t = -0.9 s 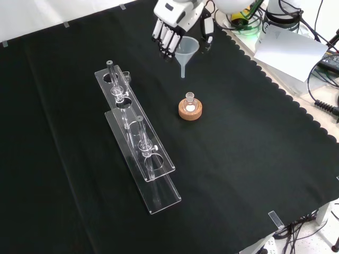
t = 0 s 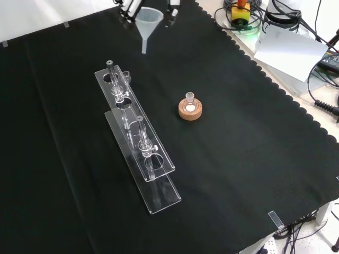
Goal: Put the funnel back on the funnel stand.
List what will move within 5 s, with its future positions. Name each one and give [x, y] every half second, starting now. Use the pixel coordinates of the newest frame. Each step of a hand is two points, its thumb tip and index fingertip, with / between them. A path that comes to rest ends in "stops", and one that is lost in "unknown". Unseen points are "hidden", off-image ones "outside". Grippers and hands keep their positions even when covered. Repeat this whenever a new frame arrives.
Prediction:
translucent plastic funnel: [148, 24] [131, 32] [121, 40] [115, 48] [111, 52] [110, 56] [108, 60] [108, 69] stops
white five-fingered robot hand: [168, 25]/[129, 26] [151, 32]/[110, 35] [141, 40]/[99, 43] [135, 48]/[94, 51] [132, 53]/[91, 57] [130, 56]/[89, 60] [129, 59]/[87, 64] [128, 60]/[83, 68] [133, 56]/[88, 63] [146, 44]/[102, 48] [163, 32]/[119, 31]

